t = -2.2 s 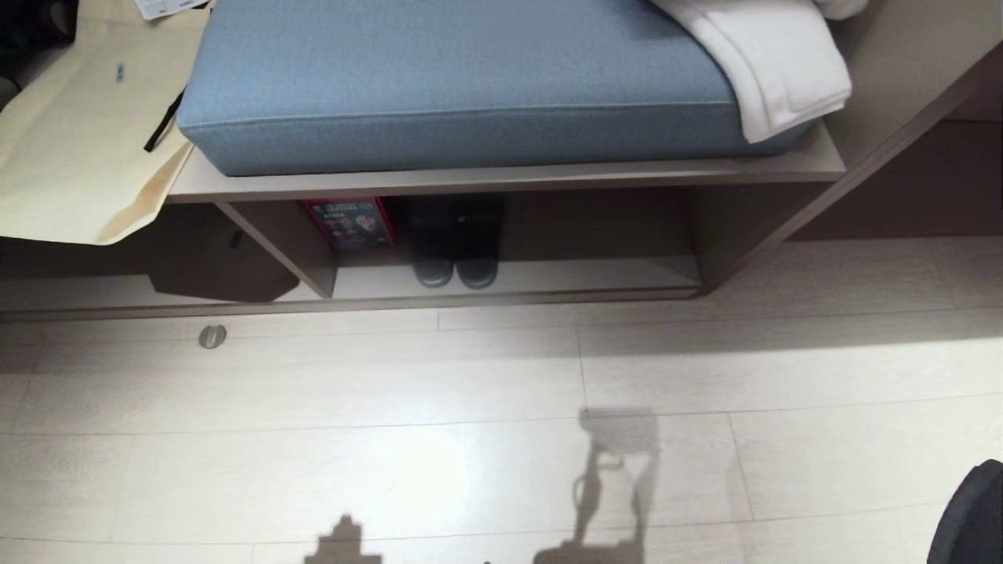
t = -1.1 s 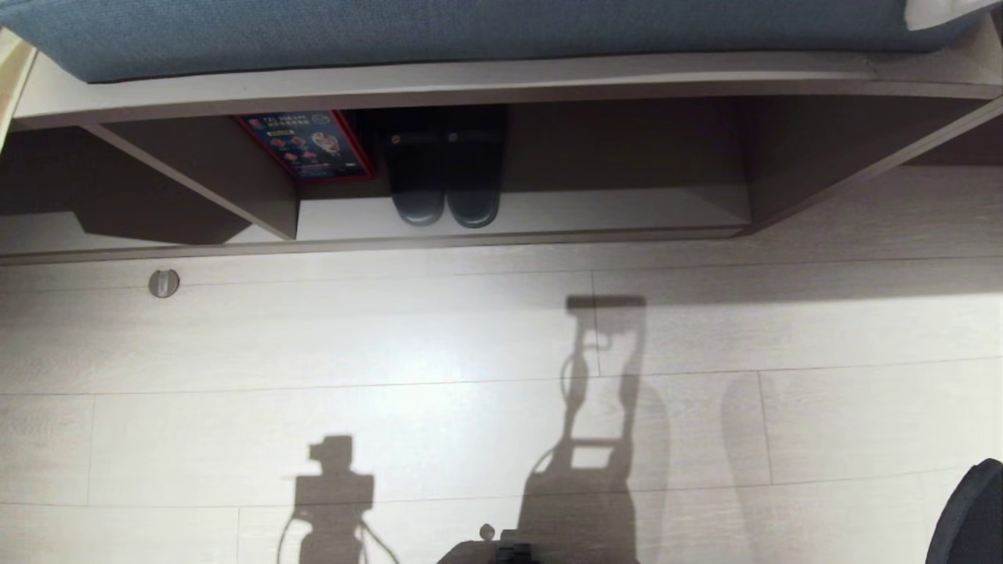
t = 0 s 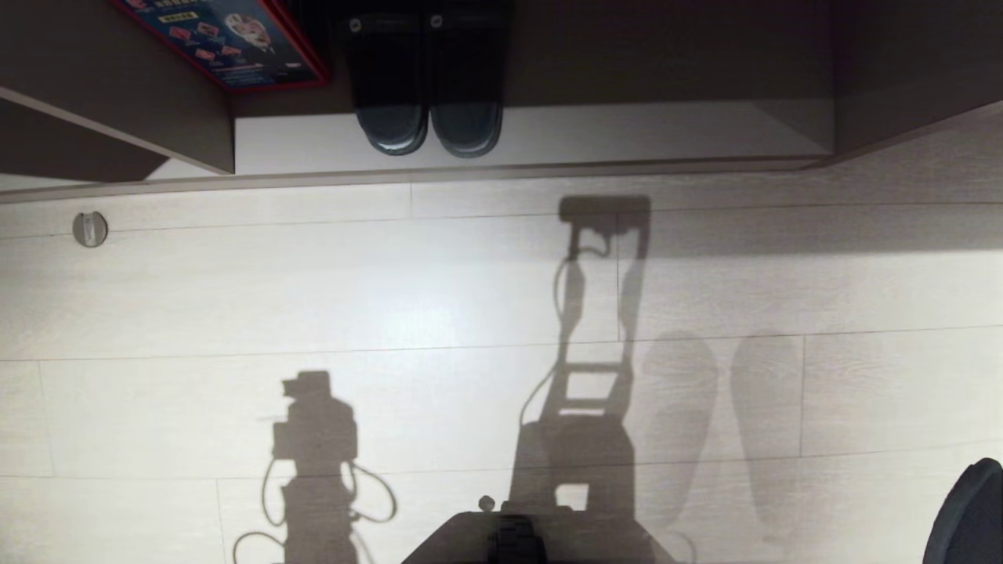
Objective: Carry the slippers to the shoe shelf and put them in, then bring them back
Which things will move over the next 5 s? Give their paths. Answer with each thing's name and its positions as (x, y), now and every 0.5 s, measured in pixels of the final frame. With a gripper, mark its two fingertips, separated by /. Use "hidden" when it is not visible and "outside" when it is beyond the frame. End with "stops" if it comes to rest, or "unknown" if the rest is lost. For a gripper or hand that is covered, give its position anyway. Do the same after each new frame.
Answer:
dark fabric slipper: (970, 520) (970, 520) (970, 520) (982, 510) (924, 394) (845, 226) (784, 114) (756, 85) (738, 65) (725, 60) (718, 58)
dark fabric slipper: hidden hidden hidden hidden (964, 321) (912, 211) (849, 107) (822, 78) (812, 57) (804, 51) (798, 48)
robot's right gripper: outside outside outside outside (964, 398)/(967, 397) (848, 176)/(851, 176) (799, 90)/(802, 89) (787, 24)/(790, 23) outside outside outside

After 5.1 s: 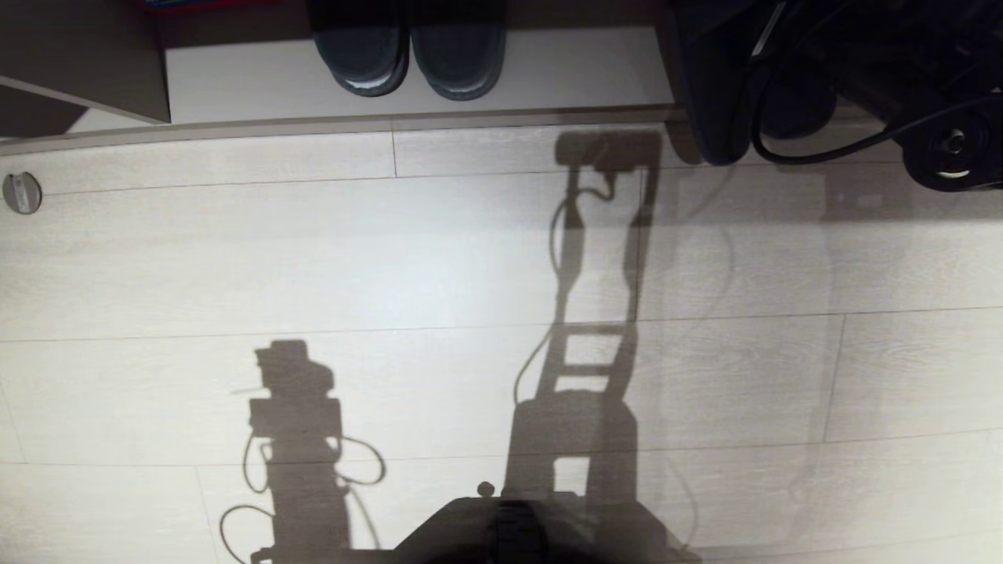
dark fabric slipper: (716, 58) (709, 55) (695, 55) (675, 55) (666, 56) (666, 66) (676, 64) (691, 52) stops
dark fabric slipper: (796, 47) (790, 44) (787, 42) (788, 40) (798, 43) (812, 50) (832, 50) (841, 50) stops
robot's right gripper: outside outside outside (700, 3)/outside (696, 19)/(752, 8) (702, 24)/(767, 11) (715, 17)/(793, 2) outside (727, 27)/(823, 10) (745, 54)/(845, 33) (751, 62)/(820, 50)

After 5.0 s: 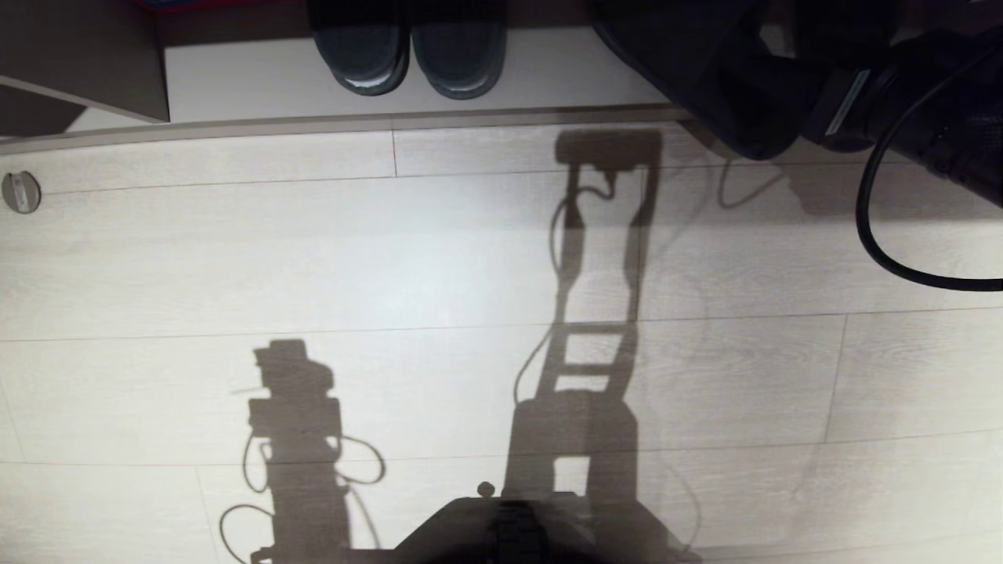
dark fabric slipper: (696, 50) (690, 50) (686, 50) (711, 50) (755, 50) (777, 48) (788, 47) stops
dark fabric slipper: (843, 50) (843, 50) (843, 50) (847, 50) (863, 49) (877, 48) (883, 47) stops
robot's right gripper: (751, 62)/(820, 50) (706, 67)/(709, 67) (652, 42)/(655, 41) (668, 35)/(670, 34) (712, 1)/(714, 1) outside outside outside (791, 63)/(794, 63) outside outside

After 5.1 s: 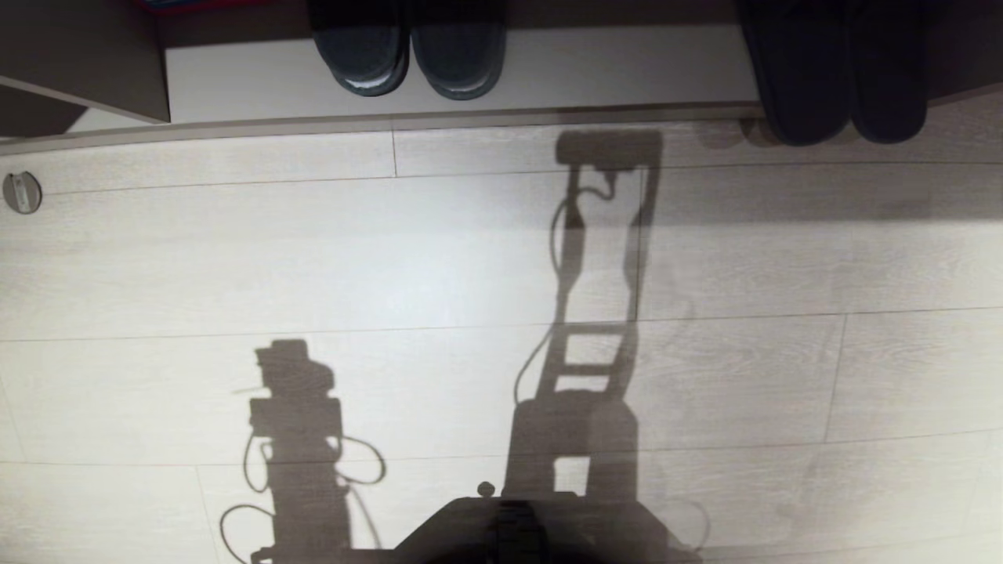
dark fabric slipper: (795, 47) (795, 47) (795, 47) (788, 49) (766, 55) (737, 70) (698, 107) (669, 152) (650, 190) (636, 224) (624, 256)
dark fabric slipper: (885, 47) (885, 47) (885, 47) (878, 49) (855, 54) (822, 67) (772, 104) (736, 150) (707, 188) (686, 221) (669, 253)

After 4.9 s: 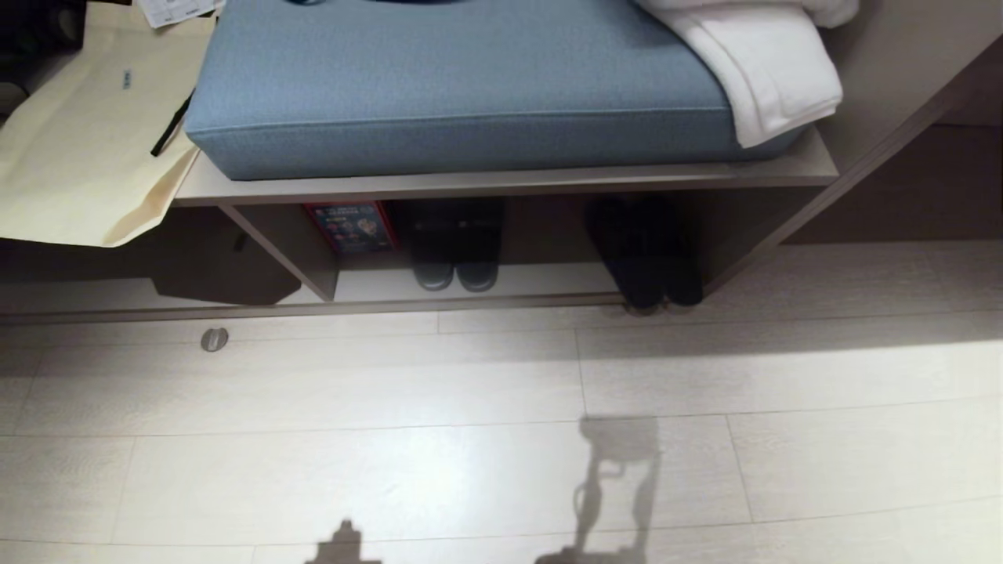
dark fabric slipper: (625, 252) (616, 279) (608, 306) (601, 332) (596, 357) (593, 384) (589, 409) (591, 417) stops
dark fabric slipper: (671, 249) (658, 276) (648, 303) (638, 330) (632, 356) (626, 381) (622, 407) stops

